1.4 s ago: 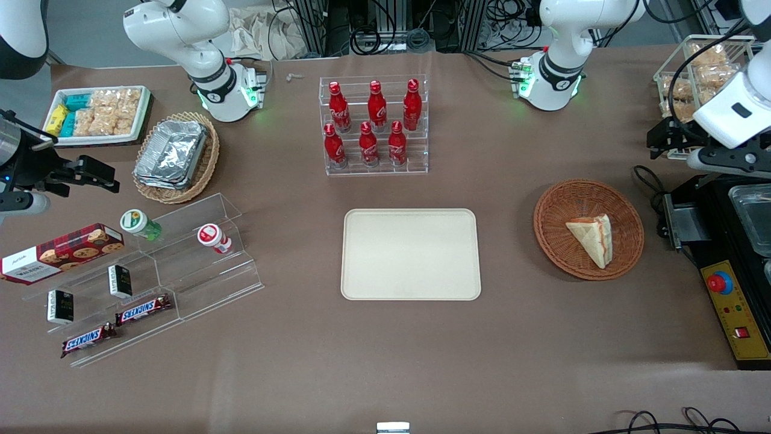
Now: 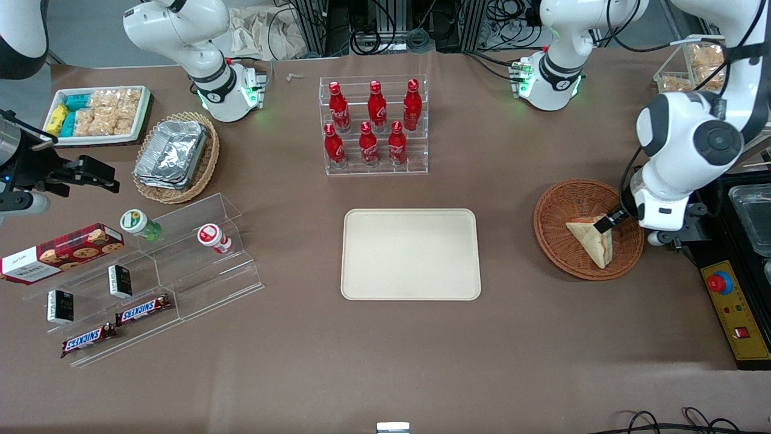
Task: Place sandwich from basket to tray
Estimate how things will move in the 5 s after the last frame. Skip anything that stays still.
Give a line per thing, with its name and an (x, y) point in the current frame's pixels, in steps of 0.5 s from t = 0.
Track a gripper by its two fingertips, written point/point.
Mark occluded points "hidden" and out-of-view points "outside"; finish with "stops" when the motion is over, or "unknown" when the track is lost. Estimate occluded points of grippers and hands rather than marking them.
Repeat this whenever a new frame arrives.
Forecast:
triangular sandwich: (593, 237) (598, 234) (604, 231) (618, 222) (621, 189) (522, 217) (479, 245) (462, 259) stops
gripper: (601, 229)/(627, 208) (590, 236)/(611, 215) (591, 234)/(602, 223) (614, 216)/(620, 210) (639, 171)/(648, 167) (519, 195)/(528, 194) (466, 241)/(473, 240) (462, 246)/(469, 245) (451, 252)/(474, 247) (461, 252)/(496, 241) (540, 211)/(585, 205)

